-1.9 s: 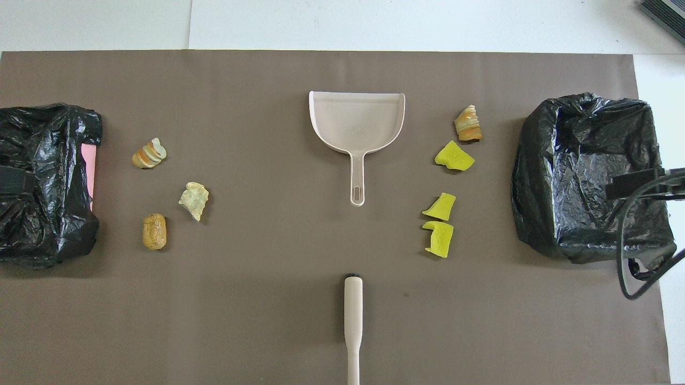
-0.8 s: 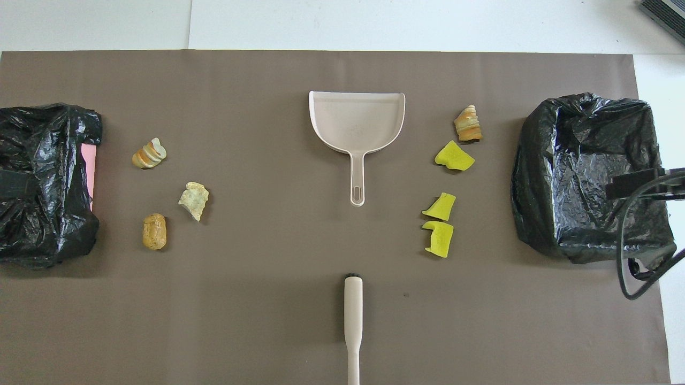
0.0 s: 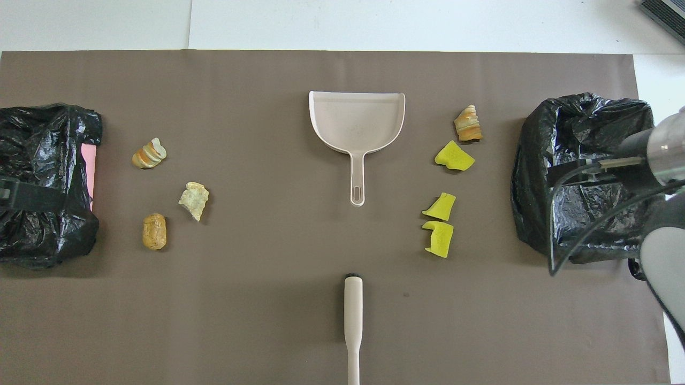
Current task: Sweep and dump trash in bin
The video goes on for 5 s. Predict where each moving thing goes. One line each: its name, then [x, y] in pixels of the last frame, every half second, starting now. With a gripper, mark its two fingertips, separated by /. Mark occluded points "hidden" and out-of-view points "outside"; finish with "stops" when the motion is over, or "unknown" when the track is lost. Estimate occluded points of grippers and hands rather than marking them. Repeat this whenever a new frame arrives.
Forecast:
beige dustpan: [356, 135] [356, 135] [356, 135] [356, 135] [356, 135] [357, 134] [356, 131] [370, 135] [364, 184] [337, 214] [318, 217]
beige hand brush: [353, 336] [353, 336] [353, 336] [353, 336] [353, 336] [352, 334] [312, 314] [215, 273] [120, 257] [124, 257] [156, 246]
small brown bread roll: [154, 231] hidden [154, 231] [154, 231] [154, 231] [154, 231] [154, 231] [154, 231] [154, 231] [154, 231] [177, 225]
robot's left gripper: [55, 200]/outside [198, 261]/[136, 247] [331, 332]/[280, 323] [368, 377]/[324, 372] [370, 375]/[329, 370] [355, 369]/[344, 367] [329, 346]/[317, 346] [226, 296]/[213, 299] [132, 274]/[119, 279] [133, 279]/[121, 283] [163, 264]/[151, 266]
robot's right gripper: [606, 175]/[550, 179] [481, 147]/[436, 148] [412, 169]/[371, 168] [386, 177]/[346, 178] [379, 173]/[345, 177] [369, 173]/[356, 175] [382, 169]/[369, 173] [426, 157]/[418, 169] [424, 181]/[423, 195] [387, 205]/[388, 219] [368, 211]/[367, 224]

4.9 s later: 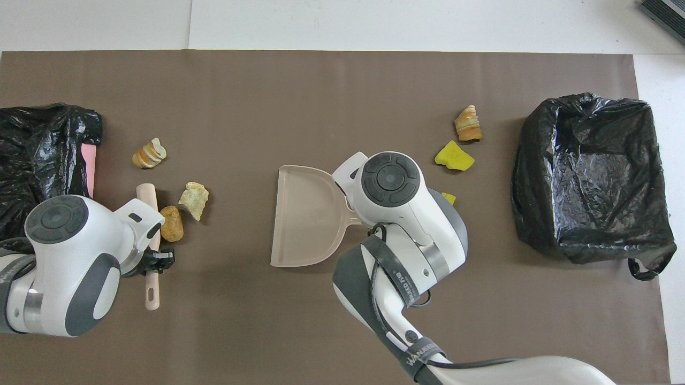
beige dustpan: [321, 216] [299, 222] [296, 222] [296, 221] [296, 221] [296, 221] [296, 221] [296, 221] [296, 221] [298, 220] [304, 216]
beige hand brush: [150, 246] [191, 245] [243, 259] [215, 232] [146, 194] [116, 173] [135, 182] [193, 212] [226, 229] [224, 230] [216, 230]
striped croissant piece: [149, 154] [149, 154] [149, 154] [149, 154] [149, 154] [149, 154] [175, 162] [235, 187] [271, 206] [278, 208] [284, 203]
pale pastry piece: [194, 200] [229, 203] [282, 216] [304, 219] [307, 219] [307, 219] [307, 219] [307, 219] [307, 219] [308, 217] [314, 214]
small brown bread roll: [170, 224] [217, 231] [274, 249] [287, 254] [288, 255] [288, 255] [288, 255] [288, 255] [288, 255] [289, 253] [294, 249]
robot's left gripper: [158, 266]/[146, 268] [185, 265]/[174, 263] [245, 284]/[234, 280] [225, 259]/[214, 257] [138, 218]/[127, 216] [105, 188]/[93, 186] [119, 201]/[108, 197] [192, 235]/[183, 229] [231, 260]/[221, 257] [221, 249]/[210, 249] [225, 254]/[213, 256]
robot's right gripper: [372, 210]/[372, 223] [351, 220]/[350, 233] [349, 221]/[348, 235] [349, 222]/[348, 235] [349, 222]/[348, 235] [349, 222]/[347, 235] [349, 222]/[347, 235] [349, 222]/[347, 235] [349, 222]/[347, 235] [349, 222]/[347, 235] [364, 213]/[363, 226]

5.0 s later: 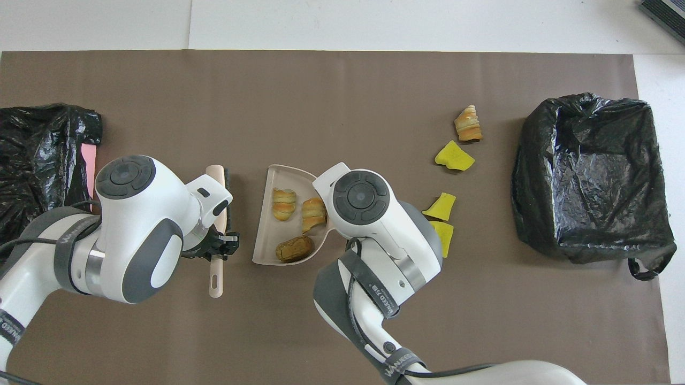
beige dustpan: [304, 216] [371, 186] [470, 162] [577, 163] [657, 174] [665, 178] [663, 174] [683, 162] [640, 139] [553, 116] [429, 137]
beige hand brush: [216, 230] [244, 267] [294, 314] [319, 338] stops
striped croissant piece: [284, 203] [345, 173] [437, 149] [537, 151] [611, 165] [617, 179] [567, 199] stops
pale pastry piece: [314, 214] [380, 185] [475, 162] [578, 161] [655, 170] [652, 175] [582, 181] [582, 181] hidden [582, 181] [582, 181]
small brown bread roll: [294, 249] [360, 224] [455, 203] [560, 205] [635, 218] [635, 227] [593, 215] stops
robot's left gripper: [225, 255]/[213, 256] [260, 297]/[248, 298] [315, 352]/[304, 354] [329, 377]/[318, 378] [333, 372]/[314, 374] [328, 313]/[282, 315] [247, 234]/[191, 226] [106, 198]/[37, 185] [64, 177]/outside [44, 178]/outside [41, 183]/outside
robot's right gripper: [365, 213]/[363, 226] [448, 182]/[446, 197] [544, 156]/[541, 173] [671, 158]/[670, 176] outside outside outside outside outside [562, 164]/[546, 177] [398, 191]/[382, 195]

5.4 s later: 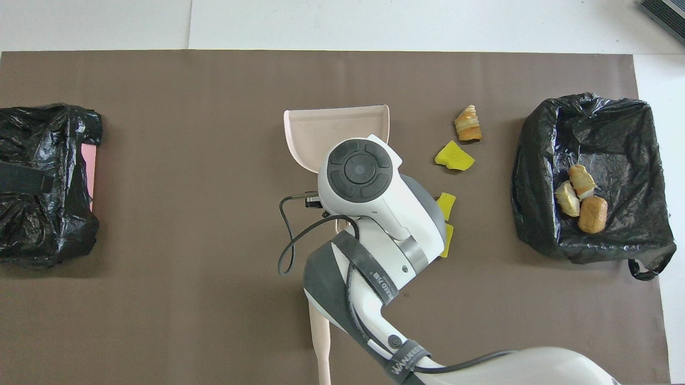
beige dustpan: [338, 153] [326, 161] [321, 165] [321, 165] [321, 165] [321, 165] [321, 165] [321, 165] [323, 164] [329, 163] [327, 186]
beige hand brush: [320, 340] [320, 340] [320, 340] [320, 340] [320, 340] [320, 340] [319, 341] [325, 339] [370, 315] [426, 277] [463, 231]
robot's left gripper: [41, 183]/outside [41, 183]/outside [42, 182]/outside [75, 160]/[6, 146] [241, 138]/[190, 127] [325, 166]/[284, 161] [336, 199]/[298, 195] [332, 197]/[305, 193] [326, 202]/[310, 200] [308, 207]/[295, 200] [280, 219]/[274, 206]
robot's right gripper: [346, 201]/[331, 202] [328, 206]/[314, 206] [340, 207]/[301, 209] [353, 284]/[304, 292] [339, 377]/outside outside outside outside [392, 360]/[380, 365] [448, 310]/[436, 314] [494, 251]/[481, 255]

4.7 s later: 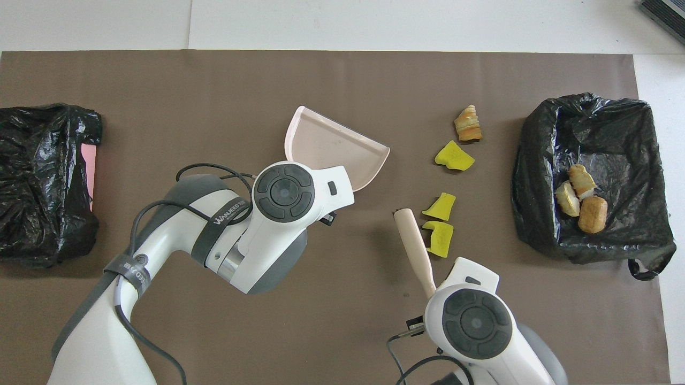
beige dustpan: [329, 163] [327, 203] [333, 224] [342, 242] [343, 244] [344, 245] [344, 245] [343, 246] [342, 246] [346, 253] [346, 261]
beige hand brush: [426, 277] [490, 197] [505, 149] [494, 135] [462, 171] [450, 189] [453, 193] [436, 222] [411, 248] [438, 270] [474, 296]
orange striped croissant piece: [468, 124] [468, 124] [468, 124] [469, 124] [437, 158] [415, 181] [408, 188] [401, 205] [382, 226] [375, 241] [376, 248]
yellow sponge chunk: [454, 156] [454, 156] [454, 156] [454, 156] [435, 183] [414, 209] [406, 218] [398, 232] [380, 255] [375, 273] [376, 281]
small yellow sponge wedge: [440, 206] [440, 206] [440, 206] [440, 206] [434, 218] [425, 235] [422, 242] hidden hidden [412, 271] [412, 271]
L-shaped yellow sponge piece: [439, 237] [439, 237] [439, 237] [439, 237] [441, 243] [441, 258] [442, 265] hidden hidden [444, 269] [449, 274]
robot's left gripper: [292, 213]/[282, 203] [282, 227]/[277, 214] [287, 253]/[283, 240] [295, 264]/[291, 250] [295, 265]/[292, 251] [295, 266]/[291, 252] [294, 266]/[290, 253] [294, 266]/[290, 253] [294, 266]/[290, 253] [301, 273]/[298, 259] [297, 276]/[295, 262]
robot's right gripper: [473, 286]/[461, 290] [509, 224]/[496, 228] [531, 164]/[520, 170] [514, 157]/[503, 163] [488, 194]/[479, 201] [478, 223]/[468, 229] [469, 230]/[459, 235] [449, 268]/[439, 273] [421, 287]/[411, 291] [475, 303]/[462, 304] [489, 342]/[476, 343]

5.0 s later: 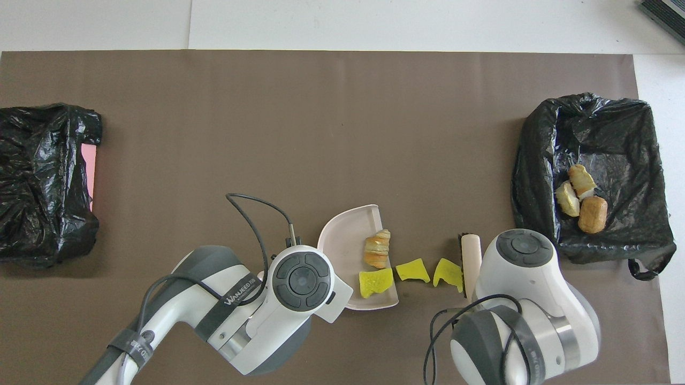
beige dustpan: [346, 261] [346, 261] [343, 261] [341, 261] [339, 261] [337, 260] [336, 259] [324, 254] [263, 213] [170, 175] [60, 157]
beige hand brush: [474, 296] [481, 296] [501, 304] [479, 304] [435, 301] [393, 296] [389, 291] [417, 291] [384, 311] [362, 326] [357, 335]
orange striped croissant piece: [376, 248] [376, 248] [374, 250] [373, 250] [366, 249] [347, 241] [339, 237] [329, 233] [271, 193] [176, 156] [58, 141]
yellow sponge chunk: [376, 281] [375, 281] [372, 282] [369, 283] [366, 283] [358, 282] [349, 280] [339, 273] [278, 236] [190, 198] [83, 178]
small yellow sponge wedge: [412, 271] [412, 271] [412, 271] [405, 269] [387, 265] [351, 261] [340, 260] [325, 255] [264, 215] [170, 181] [55, 167]
L-shaped yellow sponge piece: [449, 274] [455, 275] [458, 275] [443, 269] [411, 261] [363, 257] [348, 257] [324, 265] [257, 225] [159, 189] [42, 177]
robot's left gripper: [297, 276]/[295, 262] [296, 276]/[294, 261] [293, 274]/[292, 259] [292, 273]/[291, 259] [289, 271]/[287, 257] [288, 271]/[287, 257] [280, 265]/[279, 251] [267, 256]/[267, 242] [212, 221]/[212, 207] [81, 190]/[77, 174] outside
robot's right gripper: [489, 342]/[476, 343] [511, 337]/[497, 337] [517, 360]/[504, 361] [478, 349]/[467, 350] [420, 339]/[409, 339] [379, 336]/[368, 336] [425, 332]/[412, 333] [408, 345]/[394, 344] [382, 364]/[369, 362] [358, 377]/[346, 376] outside

